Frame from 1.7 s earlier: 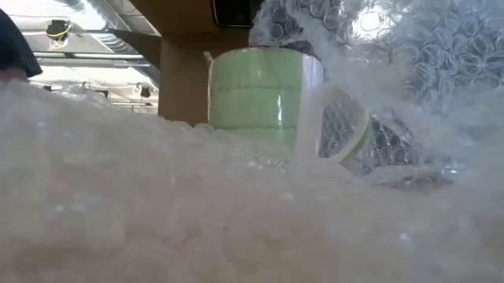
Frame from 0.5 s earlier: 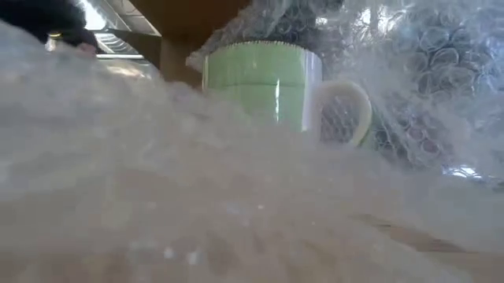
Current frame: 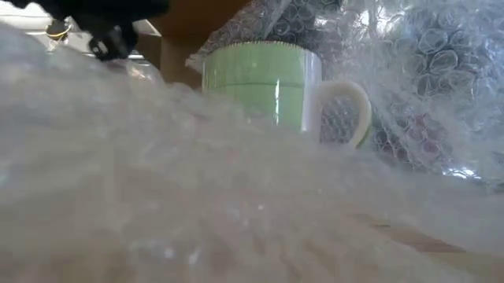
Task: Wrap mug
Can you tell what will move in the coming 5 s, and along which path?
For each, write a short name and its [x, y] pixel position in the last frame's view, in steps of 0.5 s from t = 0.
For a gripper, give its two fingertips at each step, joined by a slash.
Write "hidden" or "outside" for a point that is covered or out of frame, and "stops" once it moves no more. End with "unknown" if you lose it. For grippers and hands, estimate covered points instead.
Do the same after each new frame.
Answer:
left gripper: [169, 2]/[161, 12] [215, 15]/[204, 28] [236, 35]/[222, 46] [236, 35]/[222, 46] [225, 31]/[211, 44] [224, 31]/[211, 46] [222, 33]/[209, 47] [221, 36]/[207, 51] [222, 36]/[208, 51] [221, 38]/[206, 52] [219, 39]/[205, 53]
right gripper: [409, 63]/[425, 79] [406, 60]/[422, 75] [406, 59]/[421, 75] [406, 59]/[421, 75] [409, 59]/[424, 75] [409, 59]/[425, 75] [413, 59]/[429, 75] [409, 56]/[424, 73] [416, 58]/[432, 78] [367, 40]/[384, 58] [303, 16]/[323, 31]

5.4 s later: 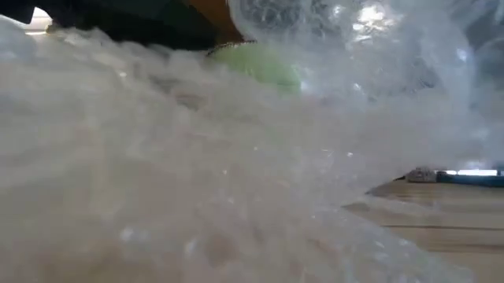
clear bubble wrap sheet: [240, 144] [230, 143] [215, 141] [212, 141] [208, 138] [206, 137] [198, 137] stops
left gripper: [220, 35]/[206, 51] outside [213, 20]/[197, 35] [209, 10]/[194, 26] [206, 10]/[190, 26] [142, 12]/[126, 28] [87, 24]/[67, 47] outside outside outside outside
right gripper: [264, 12]/[283, 28] [254, 12]/[277, 24] [255, 15]/[279, 27] [243, 13]/[267, 24] [238, 12]/[261, 24] [232, 12]/[256, 24] [228, 12]/[252, 24] [228, 4]/[252, 16] outside outside outside

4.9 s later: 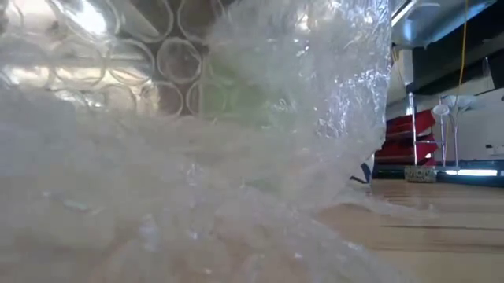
left gripper: outside outside outside [76, 75]/[59, 99] [106, 78]/[87, 101] [89, 74]/[69, 98] [80, 71]/[61, 95] [79, 71]/[59, 94] [64, 68]/[44, 88] [28, 42]/[14, 64] [51, 57]/[33, 81]
right gripper: outside outside outside [458, 51]/[466, 71] [419, 51]/[427, 71] [425, 51]/[433, 71] stops

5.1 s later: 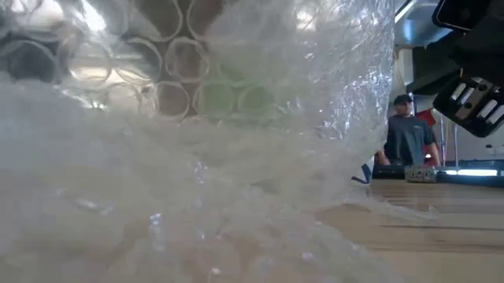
clear bubble wrap sheet: [197, 137] [197, 137] [197, 137] [197, 137] [197, 137] [197, 137] [198, 137] [199, 138] [198, 138] [203, 139] [212, 139]
green and white mug: [275, 109] [275, 109] [275, 109] [275, 109] [275, 109] [275, 109] [275, 109] [275, 109] [275, 109] [277, 110] [286, 111]
left gripper: [59, 63]/[39, 86] [63, 63]/[43, 86] [75, 57]/[53, 83] [87, 51]/[63, 79] [53, 40]/[32, 65] [54, 33]/[34, 56] [78, 29]/[58, 52] [102, 24]/[82, 48] [140, 24]/[120, 47] [201, 28]/[181, 48] [215, 31]/[196, 51]
right gripper: [425, 50]/[433, 69] [425, 50]/[433, 69] [422, 50]/[430, 69] [419, 50]/[427, 69] [419, 50]/[427, 69] [419, 50]/[427, 69] [419, 50]/[427, 69] [419, 50]/[427, 69] [412, 42]/[421, 61] [386, 12]/[398, 28] outside

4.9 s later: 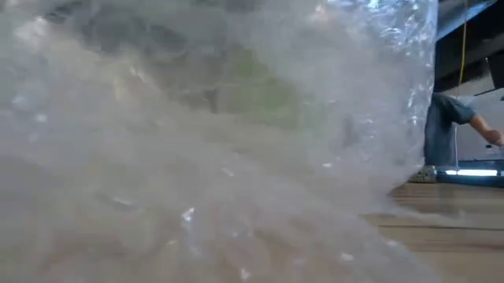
left gripper: [217, 31]/[197, 51] [211, 29]/[191, 48] [209, 28]/[189, 47] [209, 28]/[189, 47] [209, 28]/[189, 47] [209, 28]/[189, 47] [221, 28]/[202, 47] [224, 28]/[205, 47] [228, 28]/[209, 47] stops

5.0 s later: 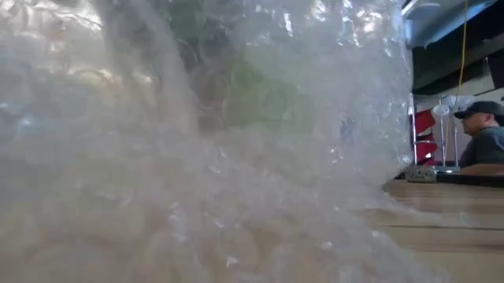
clear bubble wrap sheet: [208, 140] [206, 140] [206, 140] [206, 140] [207, 140] [213, 141] [214, 143] [214, 144] [220, 143] stops
left gripper: [232, 28]/[213, 47] [232, 28]/[213, 47] [232, 28]/[213, 47] [232, 28]/[213, 47] [232, 28]/[213, 47] [227, 26]/[208, 46] [202, 21]/[182, 40] [205, 16]/[185, 35] [220, 31]/[197, 51] [220, 39]/[197, 59] [222, 39]/[199, 59]

